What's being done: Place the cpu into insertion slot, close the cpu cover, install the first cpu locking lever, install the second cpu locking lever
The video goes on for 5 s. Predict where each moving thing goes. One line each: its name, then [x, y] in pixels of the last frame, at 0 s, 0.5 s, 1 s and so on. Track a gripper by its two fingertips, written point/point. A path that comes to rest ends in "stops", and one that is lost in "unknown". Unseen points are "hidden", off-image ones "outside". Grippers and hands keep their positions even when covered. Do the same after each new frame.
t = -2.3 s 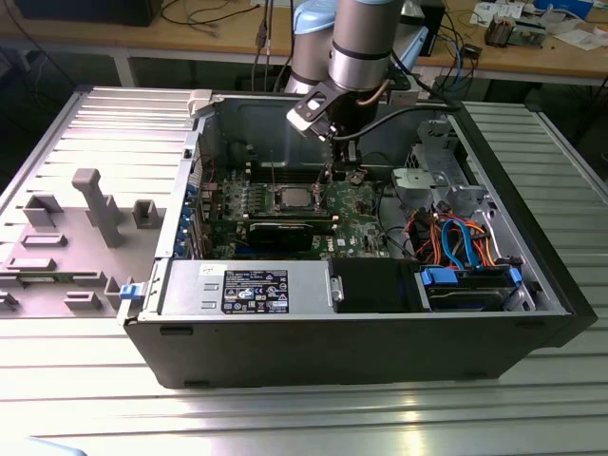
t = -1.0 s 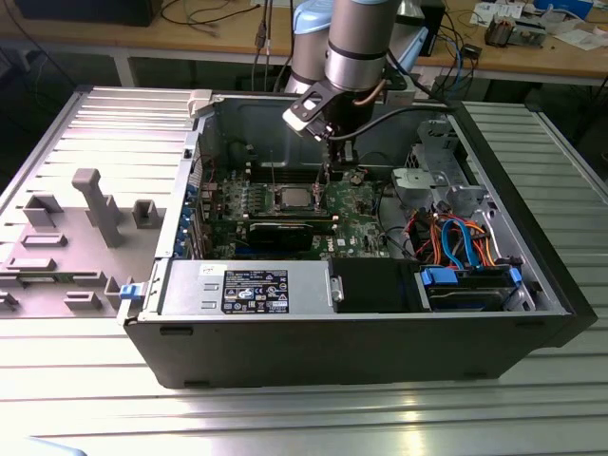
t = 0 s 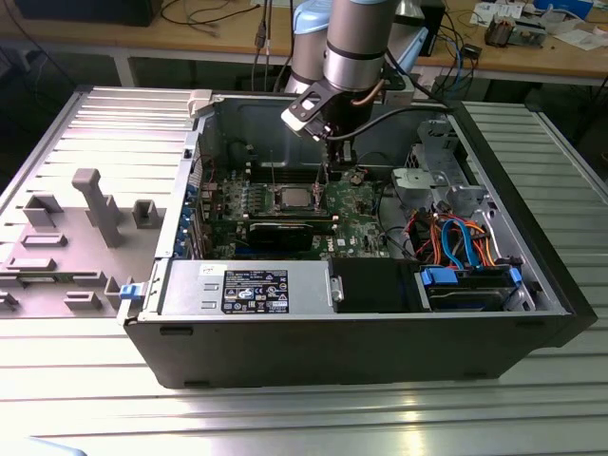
metal cpu socket cover: [321, 183] [321, 183] [321, 183] [320, 183] [320, 183] [319, 183] [318, 183] [315, 185] [311, 188] [306, 190] [301, 193]
gripper: [332, 179]/[332, 178] [332, 179]/[332, 178] [331, 179]/[331, 178] [331, 179]/[331, 178] [330, 179]/[330, 178] [330, 179]/[330, 178] [329, 179]/[328, 178] [325, 179]/[325, 178] [321, 179]/[321, 178] [315, 179]/[315, 179] [307, 180]/[307, 180]

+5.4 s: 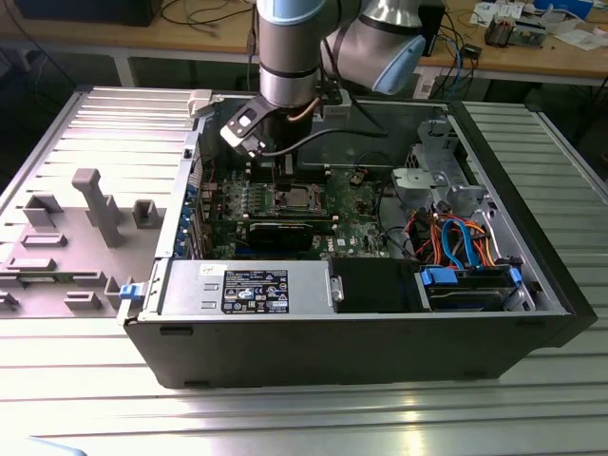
gripper: [290, 185]/[290, 184] [283, 192]/[283, 192] [283, 196]/[283, 195] [283, 195]/[283, 195] [283, 194]/[283, 193] [294, 194]/[294, 194] [296, 194]/[296, 194] [296, 194]/[296, 194] [296, 194]/[296, 194] [296, 192]/[296, 192] [297, 188]/[297, 187]

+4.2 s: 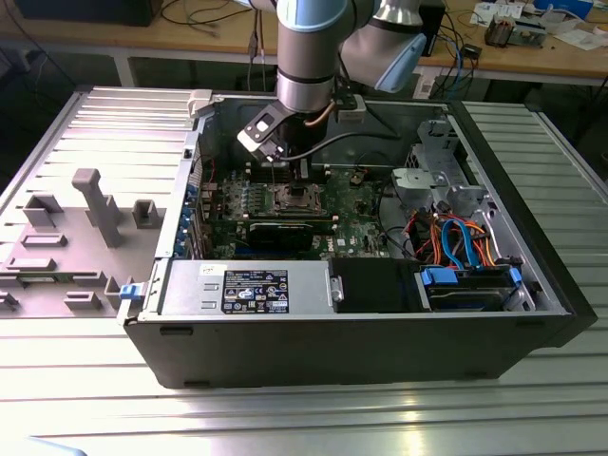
gripper: [296, 194]/[296, 193] [297, 191]/[296, 191] [297, 187]/[297, 186] [297, 187]/[297, 186] [297, 187]/[297, 186] [297, 184]/[297, 184] stops

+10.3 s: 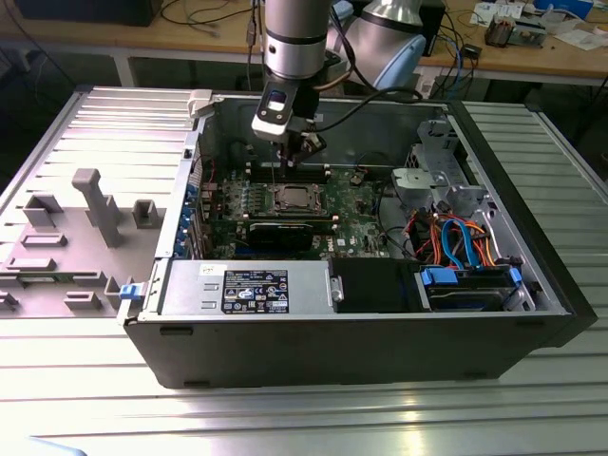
gripper: [288, 174]/[288, 173] [288, 174]/[287, 173] [289, 174]/[289, 173] [289, 174]/[289, 174] [289, 174]/[289, 174] [285, 173]/[285, 173] [280, 173]/[280, 173] [280, 173]/[279, 173] [280, 173]/[279, 173] [278, 173]/[278, 173] [273, 173]/[273, 172]

